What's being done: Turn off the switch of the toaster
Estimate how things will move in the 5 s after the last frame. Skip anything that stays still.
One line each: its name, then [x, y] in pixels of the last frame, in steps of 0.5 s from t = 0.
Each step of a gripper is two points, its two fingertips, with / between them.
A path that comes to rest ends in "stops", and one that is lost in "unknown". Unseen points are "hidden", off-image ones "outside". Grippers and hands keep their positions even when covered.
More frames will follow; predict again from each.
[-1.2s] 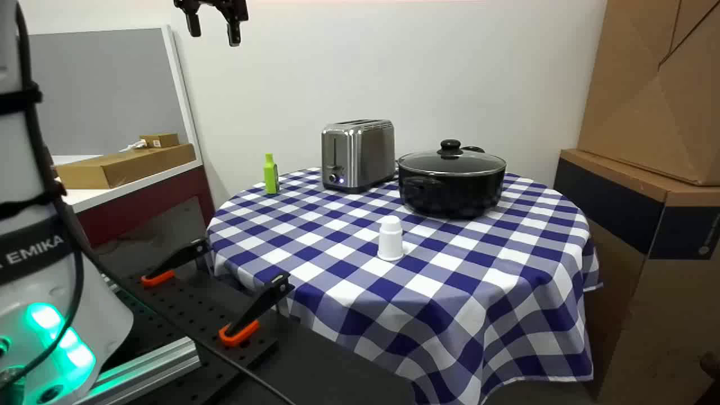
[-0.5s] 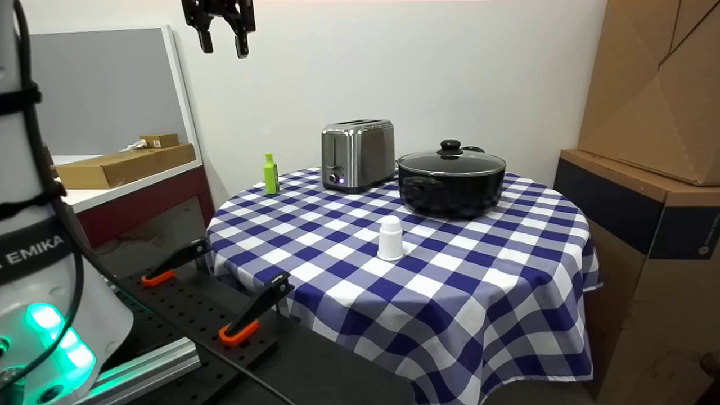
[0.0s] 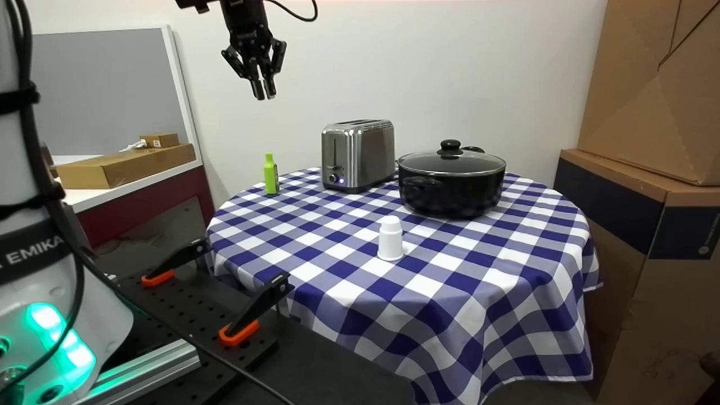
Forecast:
gripper: [273, 99]/[264, 100] [296, 129]/[296, 129] [316, 151]/[315, 151] [331, 167]/[331, 168] [335, 182]/[334, 183] [334, 182]/[334, 182] [333, 185]/[333, 185] stops

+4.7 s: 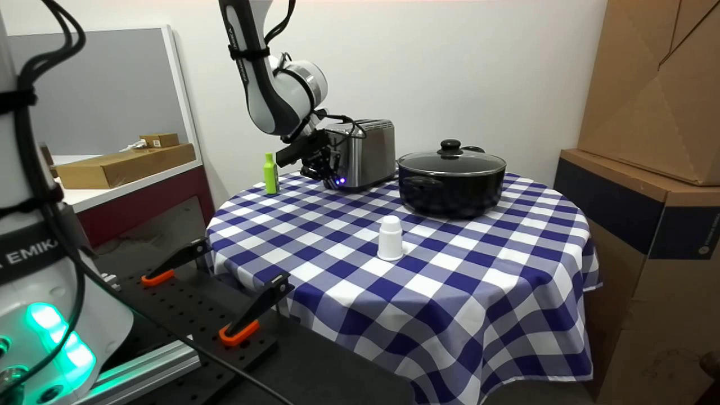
gripper: [335, 187]/[335, 187] [335, 188]/[334, 189] [340, 183]/[340, 183] [341, 180]/[340, 180] [339, 186]/[339, 187] [340, 180]/[340, 180] [333, 186]/[332, 186] [302, 176]/[301, 175] [288, 136]/[288, 135] [290, 121]/[290, 121] [292, 117]/[287, 115]

